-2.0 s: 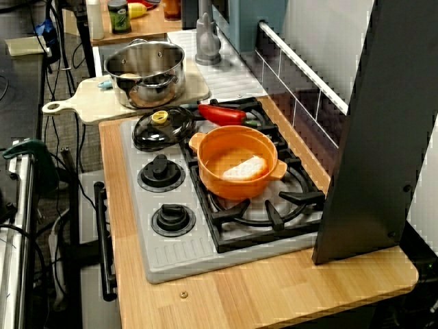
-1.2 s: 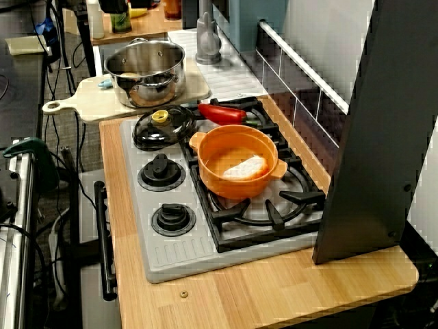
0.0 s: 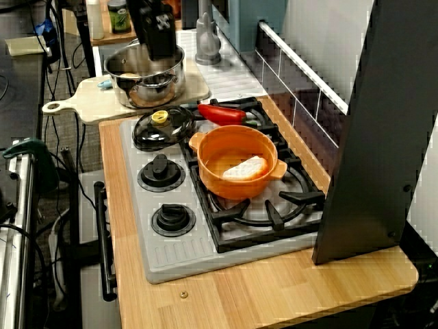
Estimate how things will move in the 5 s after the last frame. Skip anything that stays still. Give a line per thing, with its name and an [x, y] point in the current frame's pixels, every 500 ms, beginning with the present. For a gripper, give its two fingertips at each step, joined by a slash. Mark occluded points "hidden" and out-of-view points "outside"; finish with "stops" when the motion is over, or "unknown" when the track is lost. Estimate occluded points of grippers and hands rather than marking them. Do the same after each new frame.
black robot gripper: [163, 58]/[146, 41] [194, 81]/[175, 62] [219, 108]/[200, 87] [244, 147]/[222, 121] [251, 156]/[227, 129] [252, 160]/[228, 133] [255, 174]/[233, 144] [258, 184]/[238, 152] [261, 196]/[243, 162] [261, 203]/[246, 171] [259, 204]/[248, 178]

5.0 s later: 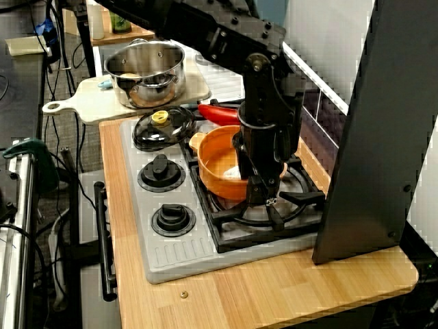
black robot gripper: [259, 204]/[248, 178] [258, 195]/[253, 184] [259, 194]/[253, 182] [262, 201]/[250, 171] [269, 209]/[253, 172] [275, 216]/[258, 178] [281, 225]/[264, 187] [279, 221]/[263, 184] [273, 202]/[257, 167] [267, 188]/[252, 158] [261, 160]/[248, 133]

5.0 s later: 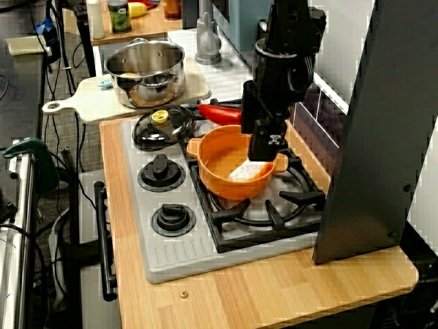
black robot gripper: [261, 160]/[248, 133] [245, 120]/[236, 98] [225, 90]/[219, 70] [239, 107]/[227, 83] [249, 108]/[233, 84] [239, 96]/[223, 76] [227, 103]/[211, 82] [220, 117]/[206, 95] [230, 146]/[217, 122] [231, 149]/[218, 125] [232, 148]/[220, 126]

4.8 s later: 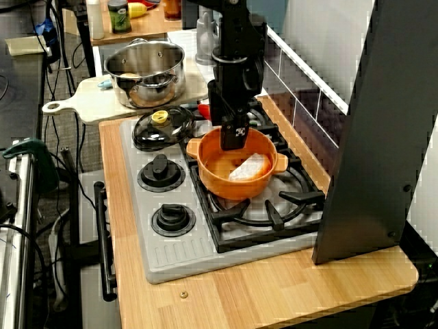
orange pot: [237, 162] [237, 162] [237, 162] [237, 162] [238, 162] [239, 163] [243, 168] [242, 172] [239, 174] stops
black robot gripper: [233, 149]/[220, 125] [232, 147]/[222, 128] [231, 145]/[224, 131] [229, 143]/[225, 134] [231, 144]/[228, 136] [234, 145]/[232, 138] [237, 150]/[235, 142] [236, 154]/[233, 145] [234, 159]/[230, 145] [233, 164]/[228, 143] [233, 167]/[226, 141]

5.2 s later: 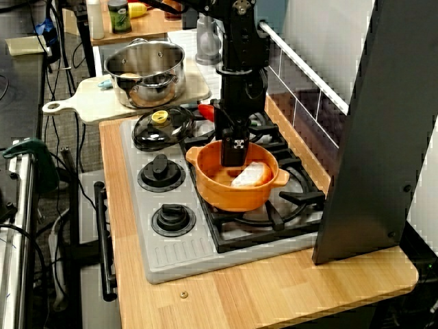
orange pot: [237, 175] [234, 173] [232, 171] [232, 171] [231, 171] [232, 170] [241, 164] [249, 159] [250, 162] [249, 165] [248, 167]
white and orange toy sushi: [251, 176] [248, 173] [246, 171] [247, 171] [246, 171] [247, 170] [256, 164] [265, 159] [266, 162] [265, 165] [264, 167]
black robot gripper: [233, 166]/[225, 141] [229, 160]/[224, 144] [227, 157]/[225, 148] [227, 158]/[226, 148] [227, 158]/[226, 148] [229, 155]/[227, 146] [236, 150]/[234, 141] [244, 144]/[242, 136] [243, 148]/[241, 140] [243, 150]/[241, 142] [242, 152]/[240, 144]

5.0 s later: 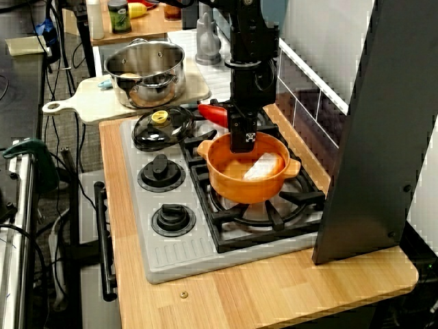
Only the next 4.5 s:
black robot gripper: [242, 152]/[240, 144] [242, 157]/[239, 145] [243, 162]/[235, 137] [245, 144]/[236, 127] [237, 123]/[229, 107] [224, 114]/[218, 97] [225, 128]/[217, 109] [228, 133]/[219, 114] [234, 149]/[222, 127] [228, 152]/[216, 129]

